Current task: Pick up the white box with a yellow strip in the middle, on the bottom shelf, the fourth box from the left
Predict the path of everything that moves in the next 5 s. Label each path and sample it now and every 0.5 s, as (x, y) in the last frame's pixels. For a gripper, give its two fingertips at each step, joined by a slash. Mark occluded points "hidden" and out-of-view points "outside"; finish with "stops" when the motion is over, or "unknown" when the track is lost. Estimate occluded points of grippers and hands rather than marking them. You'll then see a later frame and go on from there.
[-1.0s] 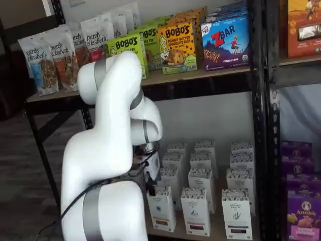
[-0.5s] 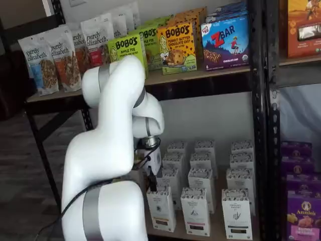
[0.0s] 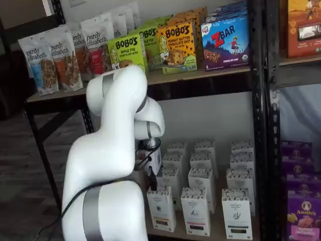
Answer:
gripper: (154, 185)/(159, 173) (155, 188)/(159, 175) (155, 192)/(160, 179) (156, 195)/(161, 182) (157, 197)/(161, 184) (157, 199)/(162, 186) (158, 199)/(162, 187) (159, 199)/(162, 189) (159, 198)/(162, 190) (159, 199)/(162, 191) (157, 202)/(160, 194)

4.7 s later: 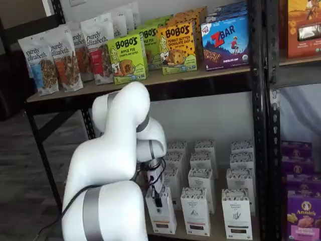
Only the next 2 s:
white box with yellow strip: (161, 210) (159, 211) (158, 210) (157, 206) (157, 200)
gripper: (159, 200)/(162, 192) (156, 202)/(159, 193) (154, 199)/(157, 191) (154, 194)/(157, 185) (154, 187)/(157, 178)

